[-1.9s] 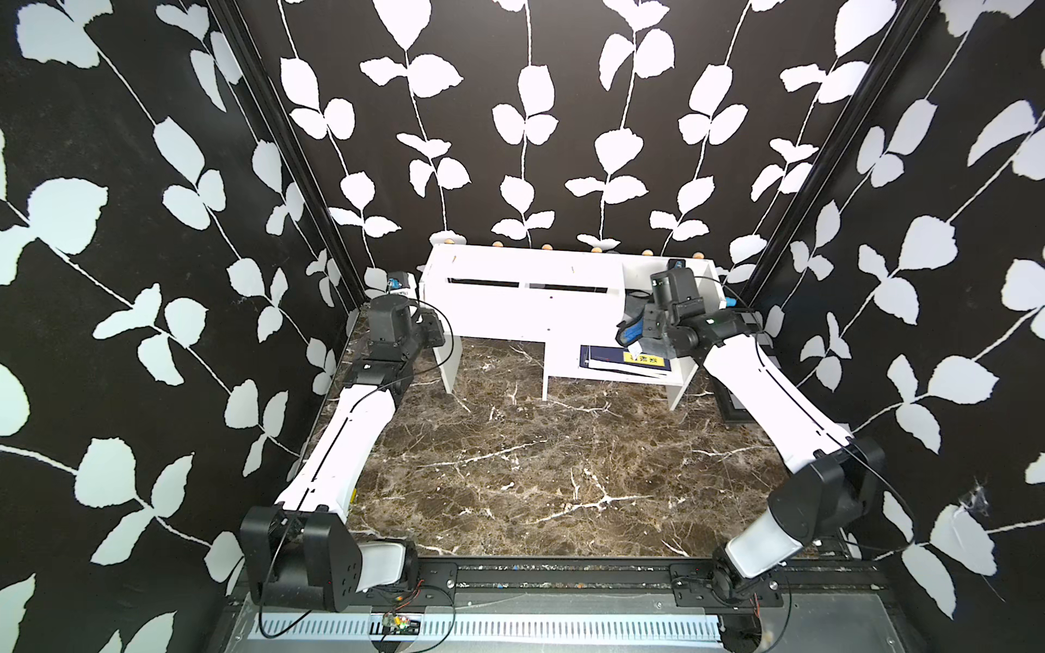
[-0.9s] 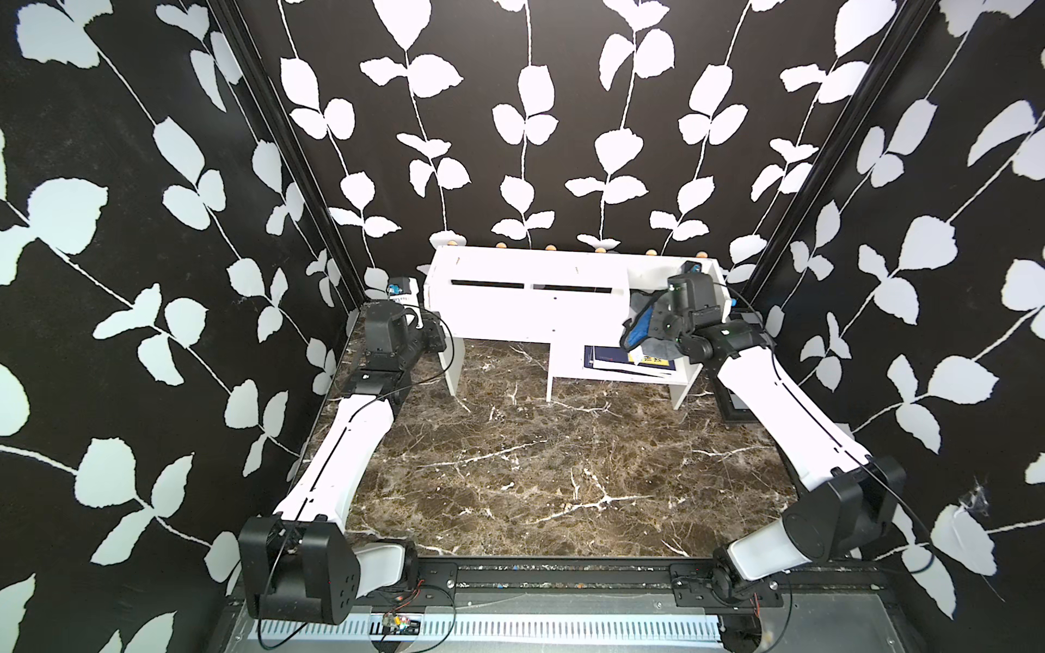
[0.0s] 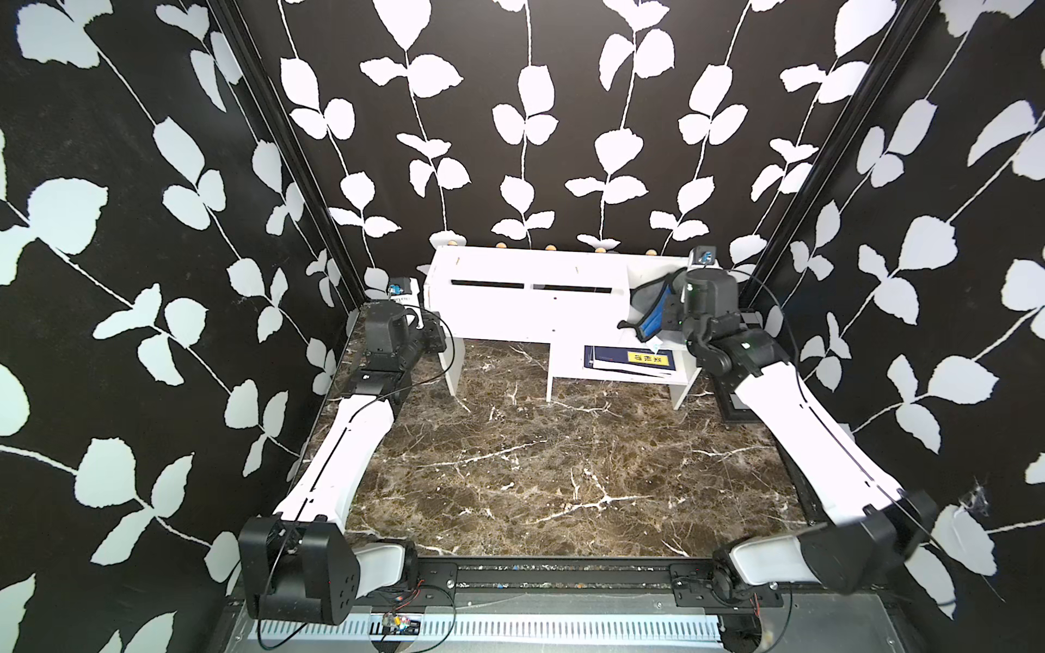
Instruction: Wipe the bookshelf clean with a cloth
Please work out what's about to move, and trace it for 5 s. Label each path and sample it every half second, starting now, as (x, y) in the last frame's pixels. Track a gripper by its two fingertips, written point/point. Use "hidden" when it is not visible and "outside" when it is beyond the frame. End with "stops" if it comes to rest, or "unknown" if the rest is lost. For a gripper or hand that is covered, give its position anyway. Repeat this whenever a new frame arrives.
grey and blue cloth: (661, 312) (655, 285) (654, 293) (670, 305) (656, 321) (649, 355) (643, 448) (643, 453) (649, 456) (659, 387) (656, 286)
right gripper: (668, 315)/(673, 309) (654, 291)/(659, 285) (648, 296)/(653, 289) (666, 305)/(671, 299) (654, 313)/(659, 307) (646, 332)/(652, 326) (646, 361)/(661, 349) (642, 425)/(657, 413) (646, 443)/(654, 437) (664, 379)/(669, 373) (659, 281)/(664, 274)

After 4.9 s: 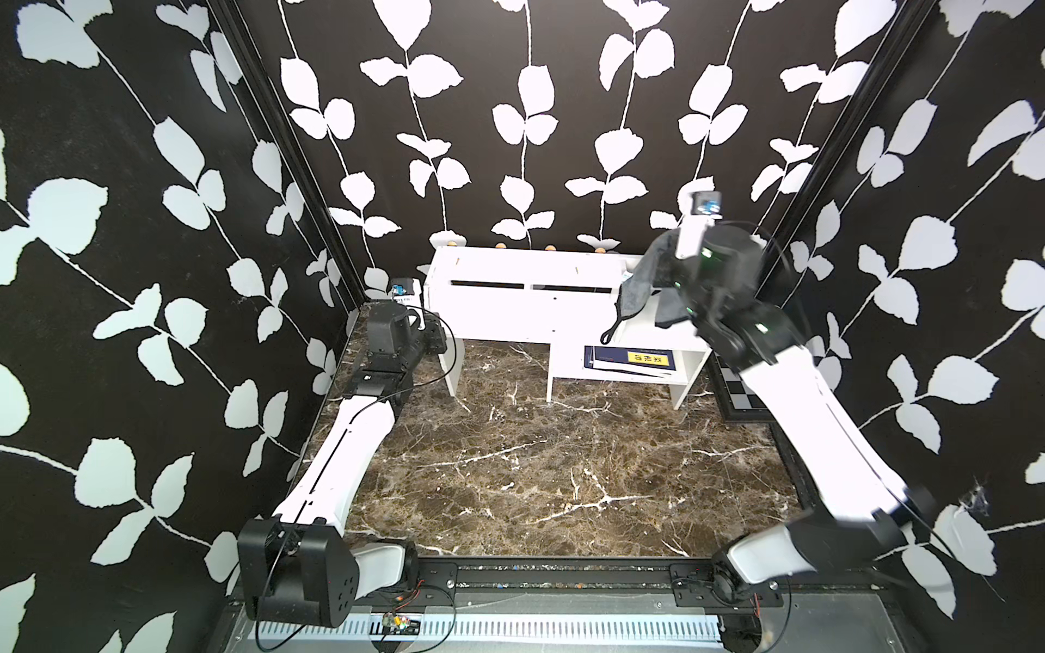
grey and blue cloth: (658, 279) (650, 312) (654, 312) (653, 313) (649, 311) (652, 311) (657, 311) (658, 309) (643, 293) (622, 284) (583, 297)
right gripper: (663, 273)/(668, 266) (645, 313)/(650, 307) (652, 312)/(657, 306) (648, 316)/(653, 309) (644, 317)/(649, 310) (647, 317)/(652, 310) (652, 317)/(657, 310) (653, 316)/(658, 310) (639, 313)/(644, 306) (618, 310)/(624, 304) (576, 309)/(582, 304)

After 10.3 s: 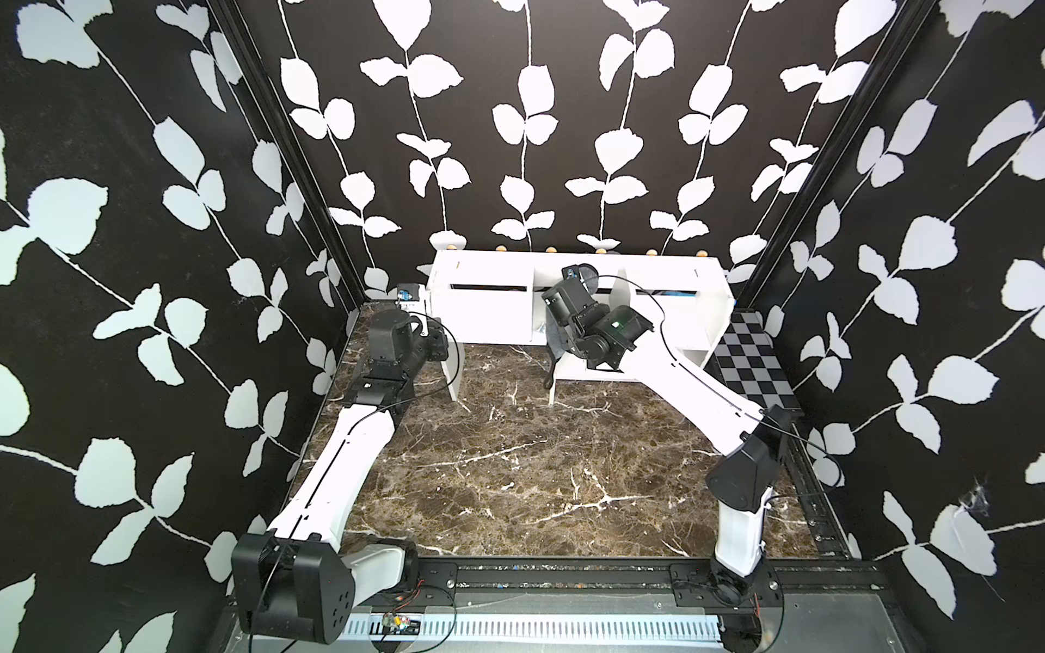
grey and blue cloth: (565, 315) (568, 318) (560, 312) (570, 305) (571, 305) (570, 306) (569, 307) (567, 310) (564, 313) (558, 309) (539, 278)

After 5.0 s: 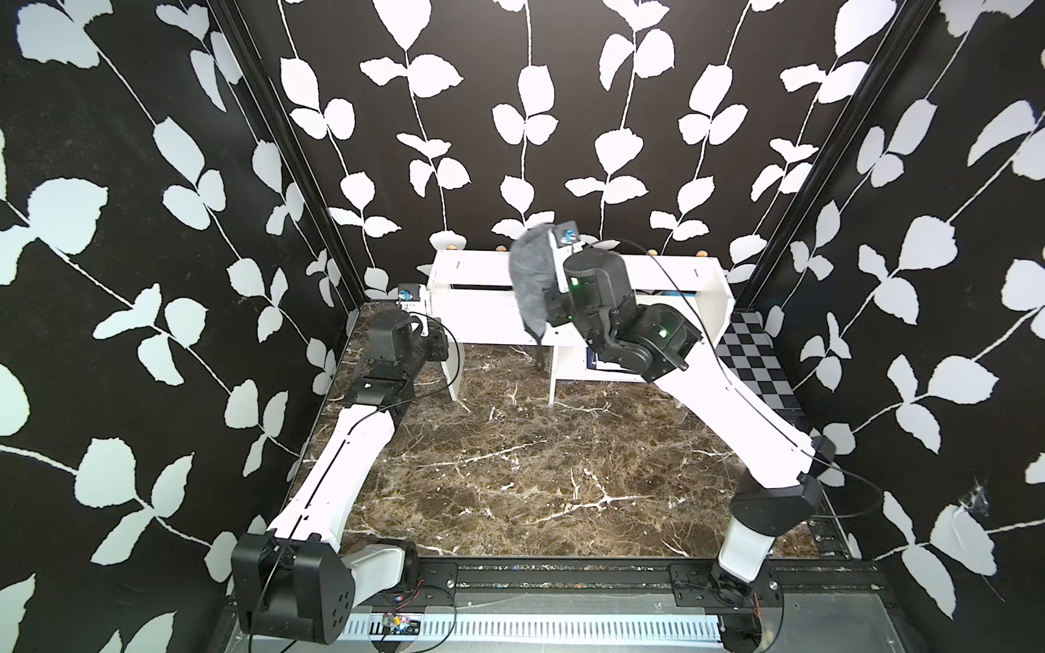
grey and blue cloth: (539, 278) (473, 292) (477, 318) (485, 327) stops
left gripper: (434, 340)/(447, 338) (434, 340)/(447, 338) (434, 340)/(447, 338) (435, 340)/(448, 339) (437, 342)/(451, 341) (446, 339)/(462, 340) (461, 334)/(478, 337) (475, 328)/(495, 335) (485, 317)/(496, 322) stops
right gripper: (545, 304)/(552, 297) (475, 309)/(482, 302) (473, 322)/(482, 314) (506, 318)/(518, 304) (632, 318)/(645, 297) (698, 323)/(709, 301) (702, 325)/(711, 305) (705, 326)/(714, 309) (708, 326)/(715, 311) (714, 326)/(719, 313) (718, 329)/(723, 316)

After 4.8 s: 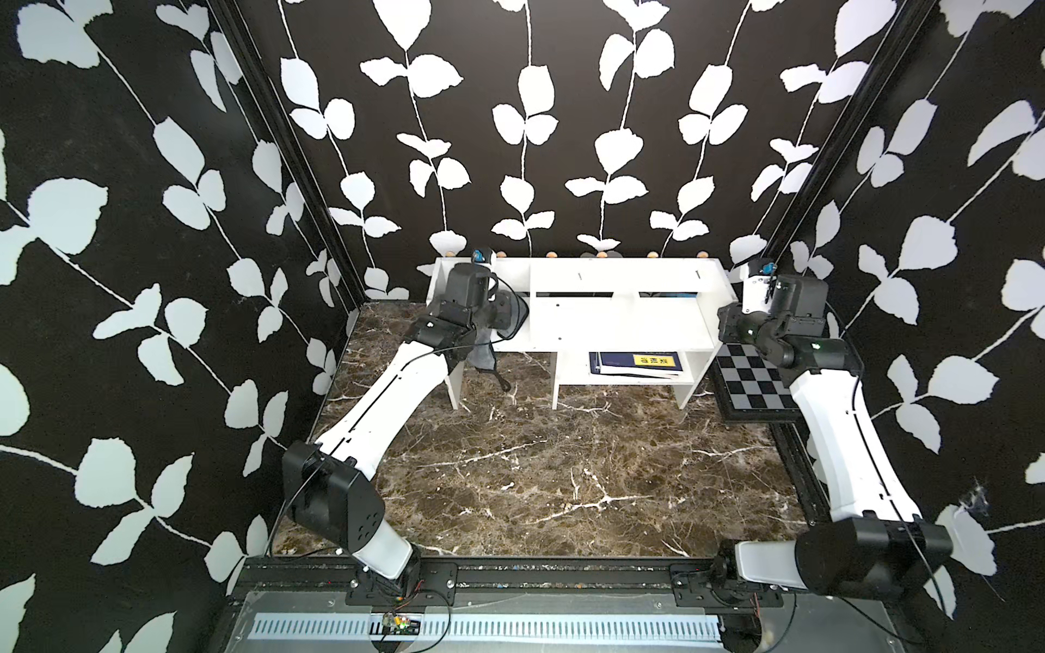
grey and blue cloth: (491, 323) (491, 335) (493, 335) (485, 322) (488, 311) (490, 300) (482, 295) (483, 306) (496, 314) (488, 288) (488, 306)
left gripper: (493, 307)/(501, 310) (487, 326)/(495, 330) (498, 328)/(506, 331) (491, 307)/(500, 310) (493, 297)/(501, 301) (494, 288)/(502, 291) (481, 293)/(489, 296) (479, 312)/(488, 315) (497, 314)/(505, 318) (485, 284)/(493, 287) (485, 305)/(493, 309)

